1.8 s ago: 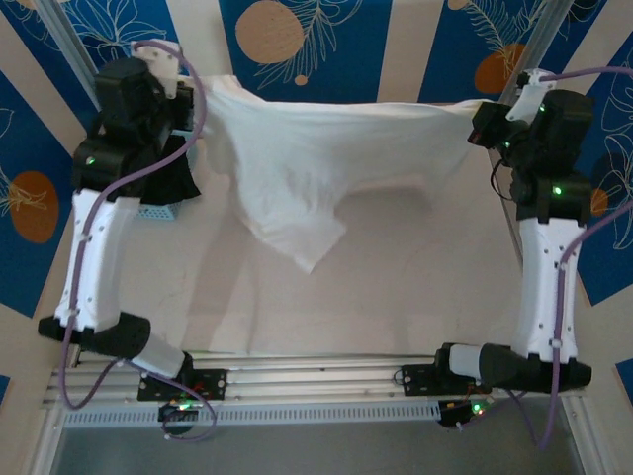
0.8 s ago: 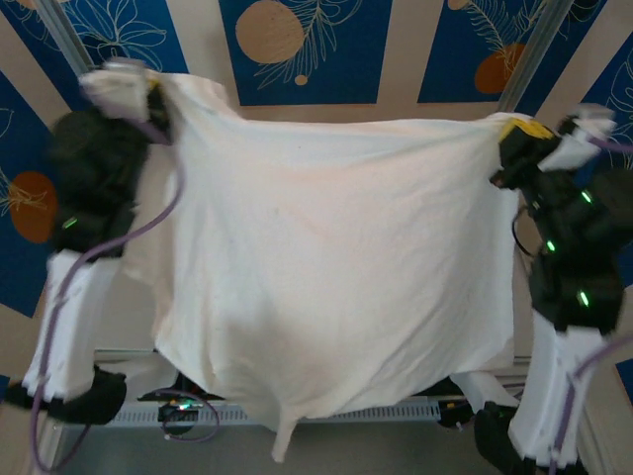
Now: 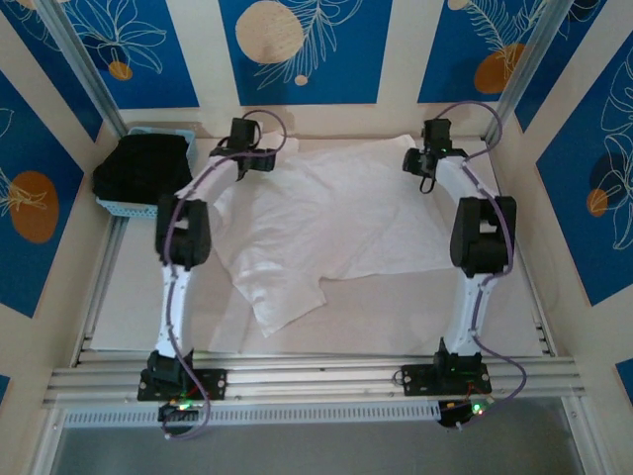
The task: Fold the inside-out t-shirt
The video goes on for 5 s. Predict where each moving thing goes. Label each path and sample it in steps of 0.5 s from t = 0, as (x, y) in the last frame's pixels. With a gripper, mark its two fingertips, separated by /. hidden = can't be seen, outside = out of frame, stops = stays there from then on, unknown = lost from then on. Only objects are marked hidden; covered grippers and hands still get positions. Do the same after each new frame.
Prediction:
white t-shirt: (326, 220) (324, 219) (324, 219) (324, 218) (323, 224) (324, 218) (322, 207) (320, 205) (329, 212) (338, 223) (341, 229)
robot's left gripper: (241, 153)/(268, 157) (255, 251)/(283, 255) (256, 299)/(283, 309) (265, 324)/(281, 334) (268, 333)/(268, 333) (249, 286)/(249, 286) (240, 236)/(240, 236) (229, 209)/(248, 208) (253, 257)/(270, 253) (249, 277)/(266, 272) (245, 276)/(258, 271)
robot's right gripper: (410, 163)/(425, 166) (445, 226)/(461, 237) (456, 257)/(467, 266) (459, 256)/(459, 257) (466, 254)/(466, 254) (470, 251)/(470, 251) (453, 210)/(453, 211) (436, 204)/(448, 211) (425, 224)/(437, 227) (437, 255)/(452, 257) (292, 240)/(306, 228)

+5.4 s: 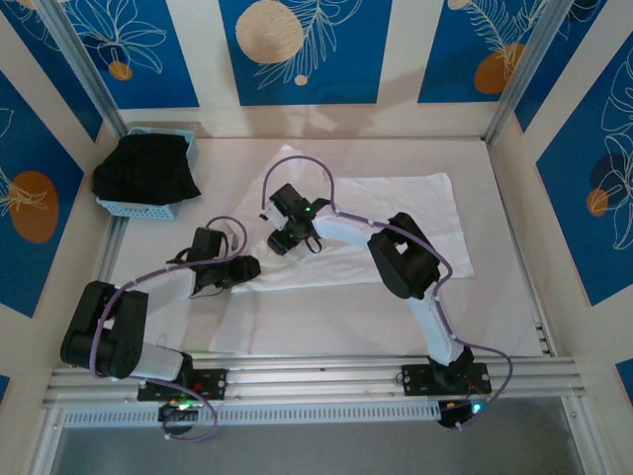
white t-shirt: (341, 229) (341, 229) (340, 229) (337, 234) stops
robot's left gripper: (246, 275)/(258, 270) (242, 278)/(255, 272) (230, 259)/(248, 253) (256, 249)/(271, 242) (236, 271)/(255, 265) (251, 193)/(270, 189) (263, 162)/(282, 163) (261, 171)/(279, 169) (262, 170)/(268, 169) (268, 165)/(268, 165) (266, 152)/(266, 152)
robot's right gripper: (277, 244)/(288, 232) (310, 214)/(321, 207) (333, 249)/(348, 242) (386, 261)/(400, 264) (381, 268)/(397, 274) (430, 184)/(446, 192) (428, 184)/(438, 188) (425, 185)/(436, 189) (428, 186)/(433, 188) (429, 183)/(429, 183) (432, 174)/(433, 174)

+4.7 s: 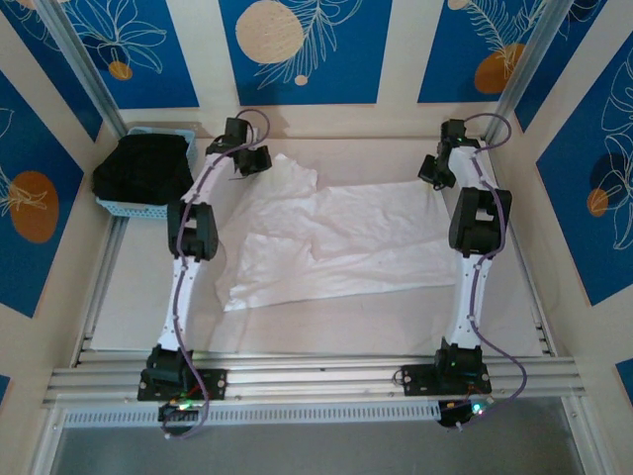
white t-shirt: (333, 237) (334, 237) (338, 243) (341, 257) stops
robot's left gripper: (269, 164)/(269, 164) (263, 150)/(263, 150) (257, 176)/(257, 176) (258, 227)/(258, 227) (250, 240)/(265, 236) (287, 226)/(304, 224) (309, 273)/(318, 274) (271, 247)/(288, 248) (247, 252)/(267, 253) (233, 253)/(254, 252) (227, 259)/(248, 257)
robot's right gripper: (429, 180)/(430, 180) (436, 176)/(437, 177) (442, 188)/(443, 188) (447, 219)/(453, 221) (392, 209)/(410, 211) (364, 216)/(380, 217) (395, 210)/(412, 213) (348, 219)/(362, 218) (340, 240)/(355, 236) (289, 235)/(301, 230) (295, 246)/(296, 245)

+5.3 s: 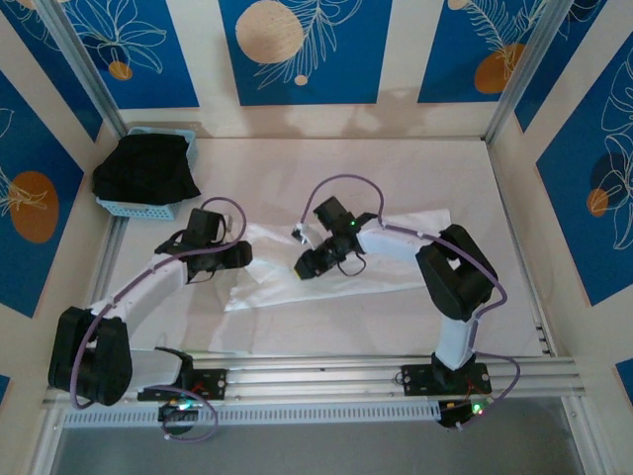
white t-shirt: (341, 259) (341, 259) (341, 259) (341, 259) (341, 259) (341, 259) (342, 259) (346, 259) (346, 259) (269, 249) (293, 248)
robot's left gripper: (224, 256)/(246, 254) (238, 257)/(258, 255) (252, 264)/(258, 263) (256, 264)/(256, 264) (268, 293)/(275, 294) (222, 266)/(250, 262) (229, 262)/(260, 259) (249, 259)/(260, 258) (255, 258)/(256, 258) (182, 230)/(183, 230) (276, 208)/(279, 209)
robot's right gripper: (297, 275)/(301, 272) (301, 277)/(309, 271) (296, 284)/(308, 279) (309, 272)/(310, 271) (327, 270)/(331, 268) (313, 265)/(324, 261) (311, 272)/(317, 270) (311, 272)/(318, 270) (316, 254)/(329, 251) (349, 240)/(363, 239) (368, 237)/(383, 238)

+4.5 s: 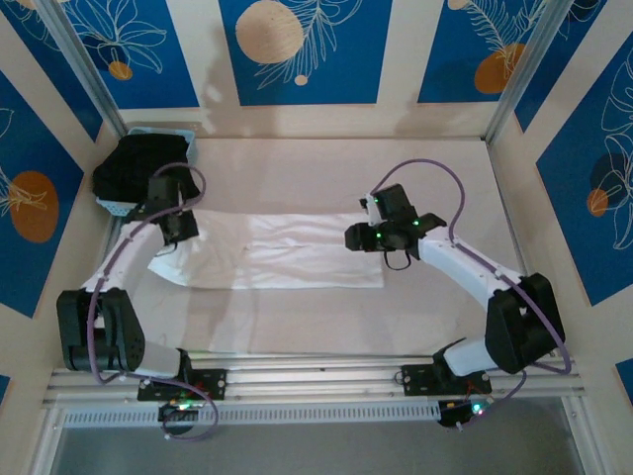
white t-shirt: (269, 249) (293, 248) (304, 247) stops
robot's left gripper: (183, 231)/(184, 231) (273, 208)/(275, 208) (309, 232)/(330, 234) (336, 260)/(355, 262) (340, 265)/(354, 268) (284, 254)/(304, 254) (285, 259)/(305, 262) (281, 256)/(300, 257) (275, 236)/(295, 236) (272, 230)/(292, 232) (274, 229)/(293, 233)
robot's right gripper: (348, 240)/(363, 239) (368, 237)/(382, 238) (368, 234)/(384, 236) (344, 210)/(359, 213) (352, 205)/(373, 209) (336, 222)/(362, 218) (379, 217)/(405, 220) (330, 258)/(341, 259) (365, 263)/(373, 265) (337, 275)/(344, 276) (340, 275)/(347, 275)

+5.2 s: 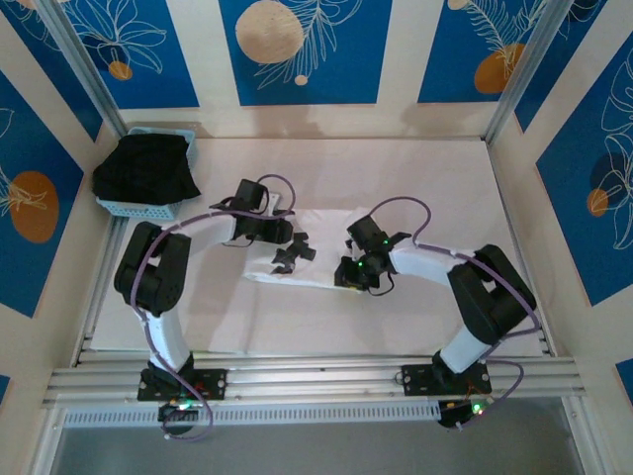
white t-shirt: (308, 248) (305, 262) (303, 275) (303, 275) (303, 275) (305, 271) (313, 257) (313, 255) (312, 253) (314, 250) (317, 245)
robot's left gripper: (269, 231)/(288, 234) (285, 291)/(303, 297) (263, 249)/(282, 247) (232, 265)/(254, 257) (236, 267)/(248, 262) (257, 249)/(258, 249) (264, 231)/(264, 231) (265, 143)/(265, 143) (274, 227)/(274, 227) (281, 247)/(281, 247) (273, 237)/(278, 237)
robot's right gripper: (338, 283)/(346, 284) (338, 234)/(344, 236) (325, 214)/(344, 215) (294, 226)/(314, 219) (293, 228)/(308, 223) (300, 227)/(302, 227) (317, 201)/(318, 201) (328, 124)/(329, 124) (332, 215)/(333, 215) (342, 239)/(343, 239) (337, 224)/(344, 225)

